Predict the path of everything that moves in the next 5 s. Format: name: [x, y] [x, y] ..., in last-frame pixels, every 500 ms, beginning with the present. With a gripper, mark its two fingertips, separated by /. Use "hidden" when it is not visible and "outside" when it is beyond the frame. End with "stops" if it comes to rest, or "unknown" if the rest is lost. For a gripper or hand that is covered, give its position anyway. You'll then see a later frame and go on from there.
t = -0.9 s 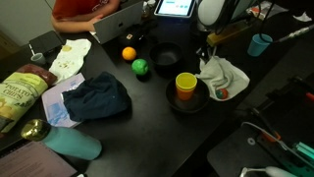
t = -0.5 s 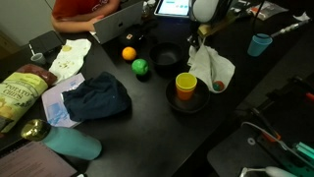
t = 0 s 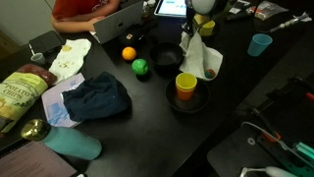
white cloth: [201, 58] [202, 57] [204, 58] [209, 66] [214, 73] [215, 74] [215, 74] [217, 76] [219, 78] [208, 68] [192, 52]
stacked yellow and orange cups: [186, 86] [186, 86] [186, 86] [186, 86] [186, 86] [186, 86] [186, 86] [186, 86] [187, 84] [183, 85] [176, 87]
gripper: [193, 36]/[192, 37] [201, 37]/[199, 38] [209, 39]/[207, 40] [216, 56]/[214, 57] [222, 74]/[214, 77] [225, 67]/[207, 73] [226, 71]/[206, 75] [225, 80]/[204, 83] [220, 86]/[206, 88] [214, 81]/[211, 82] [203, 61]/[200, 62]

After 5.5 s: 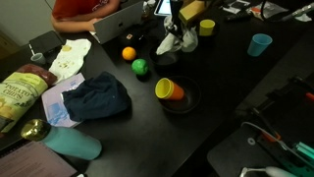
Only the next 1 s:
white cloth: [178, 38] [167, 49] [165, 54]
gripper: [185, 37]/[182, 39] [173, 49]/[171, 51] [173, 60]/[168, 64]

